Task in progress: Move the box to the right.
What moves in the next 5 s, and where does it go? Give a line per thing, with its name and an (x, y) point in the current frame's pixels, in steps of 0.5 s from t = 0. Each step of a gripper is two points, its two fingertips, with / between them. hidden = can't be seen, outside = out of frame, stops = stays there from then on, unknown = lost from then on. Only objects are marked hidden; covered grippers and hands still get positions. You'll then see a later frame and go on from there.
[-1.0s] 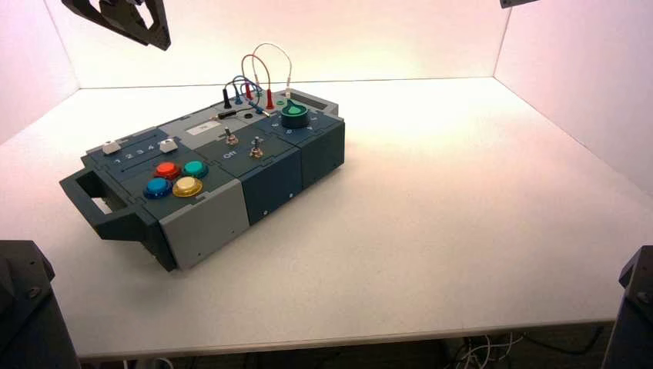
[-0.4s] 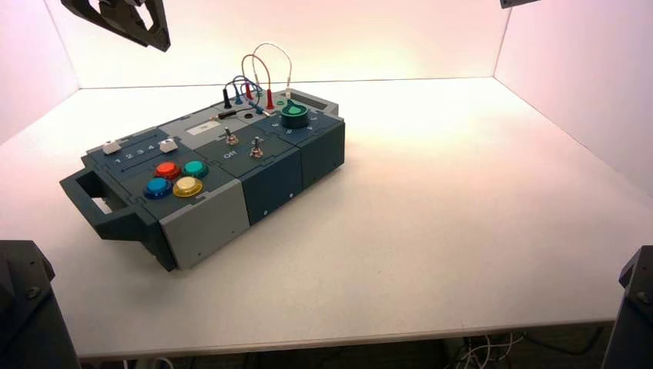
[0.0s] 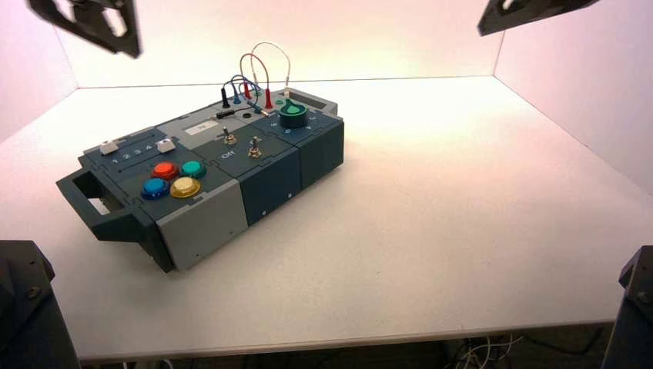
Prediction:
control box with buttons and wires: (215, 165) (215, 165) (215, 165) (215, 165) (221, 163) (245, 159) (273, 155) (297, 150) (325, 142) (339, 139) (339, 139)
robot's left gripper: (91, 44)/(140, 61) (20, 103)/(75, 112) (10, 148)/(20, 148) (26, 183)/(27, 183) (68, 185)/(69, 185) (105, 179)/(106, 179) (148, 158)/(148, 158) (174, 160)/(174, 160) (207, 143)/(207, 143) (227, 140)/(227, 140) (194, 107)/(195, 107)
robot's right gripper: (479, 28)/(535, 18) (446, 31)/(470, 26) (398, 93)/(399, 93) (393, 108)/(393, 108) (392, 107)/(392, 107) (395, 110)/(395, 110) (408, 131)/(408, 131) (410, 136)/(410, 136) (427, 122)/(427, 122) (437, 121)/(437, 121) (445, 105)/(445, 105)

